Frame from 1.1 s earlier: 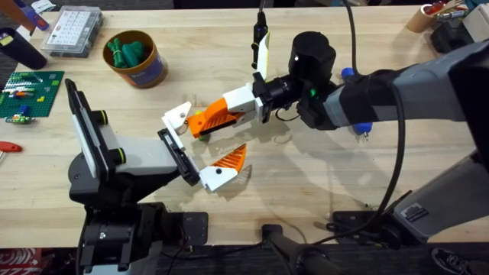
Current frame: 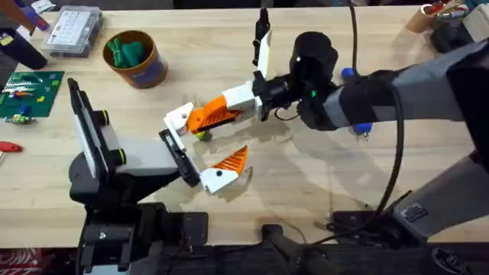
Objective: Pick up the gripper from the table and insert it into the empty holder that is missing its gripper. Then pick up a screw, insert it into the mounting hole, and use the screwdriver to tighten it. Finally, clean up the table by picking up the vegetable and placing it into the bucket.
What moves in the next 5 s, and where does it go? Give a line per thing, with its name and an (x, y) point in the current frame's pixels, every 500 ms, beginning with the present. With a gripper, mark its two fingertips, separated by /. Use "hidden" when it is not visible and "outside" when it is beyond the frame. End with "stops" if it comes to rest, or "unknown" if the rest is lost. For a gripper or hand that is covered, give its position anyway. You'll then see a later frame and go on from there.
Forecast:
orange and white gripper finger: (192, 117) (192, 118) (196, 120) (202, 124) (206, 128) (206, 128) (205, 127) (203, 126) (204, 126) stops
left gripper: (222, 108)/(247, 145) (223, 109)/(247, 146) (227, 113)/(248, 150) (233, 120)/(251, 161) (238, 126)/(254, 170) (238, 126)/(254, 170) (236, 125)/(253, 168) (234, 122)/(252, 164) (235, 123)/(252, 165) (237, 124)/(253, 167) (238, 125)/(253, 169)
right gripper: (187, 121)/(192, 133) (186, 124)/(189, 134) (186, 128)/(184, 136) (192, 116)/(198, 128) (201, 108)/(212, 123) (218, 114)/(227, 127) (219, 120)/(224, 130) (208, 128)/(211, 132) (203, 131)/(206, 135) (198, 134)/(202, 137) (196, 135)/(199, 138)

